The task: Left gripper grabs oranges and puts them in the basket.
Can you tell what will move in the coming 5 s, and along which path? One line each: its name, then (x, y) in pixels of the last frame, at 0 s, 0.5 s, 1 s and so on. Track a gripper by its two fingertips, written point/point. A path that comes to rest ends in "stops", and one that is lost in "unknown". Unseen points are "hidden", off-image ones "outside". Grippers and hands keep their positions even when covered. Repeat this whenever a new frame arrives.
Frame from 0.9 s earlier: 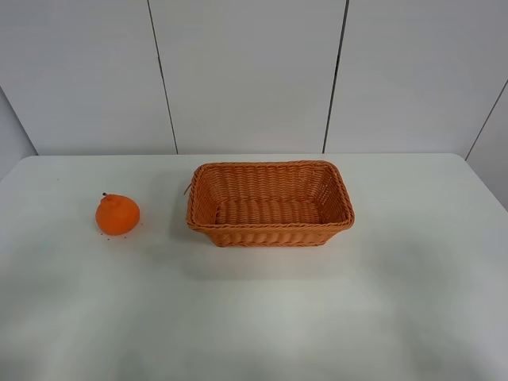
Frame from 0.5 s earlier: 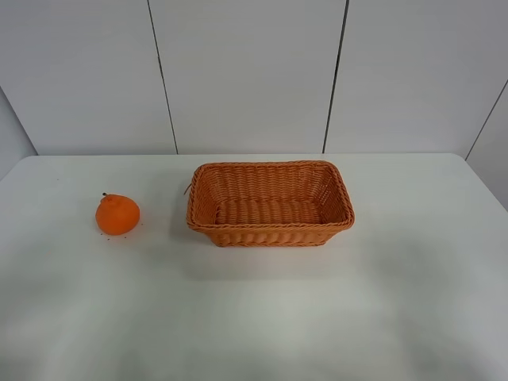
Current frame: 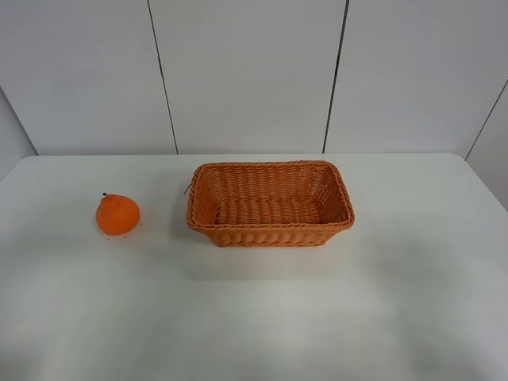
orange: (118, 214) (118, 214) (118, 214) (118, 214) (119, 215) (120, 215) (111, 187) (114, 140) (172, 126) (242, 159) (258, 203)
black left gripper: outside outside outside (83, 196)/(122, 192) (90, 207)/(127, 203) (99, 213)/(127, 213) (93, 180)/(115, 187) (94, 132)/(118, 141) (152, 117)/(175, 128) (225, 148)/(246, 160) (242, 192)/(263, 204)

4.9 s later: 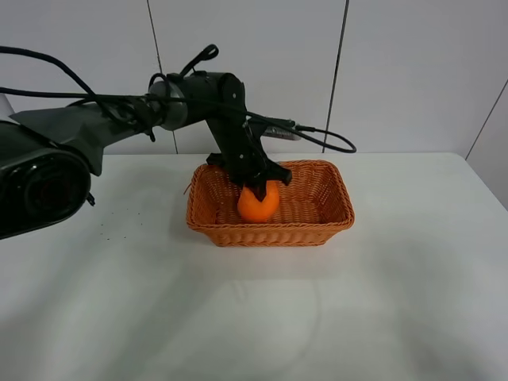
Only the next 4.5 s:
black left gripper: (243, 190)/(261, 201) (238, 200)/(270, 212) (230, 152)/(269, 165) (175, 130)/(215, 138) (119, 115)/(159, 116) (63, 115)/(107, 112) (26, 117)/(64, 114) (0, 125)/(29, 121) outside outside

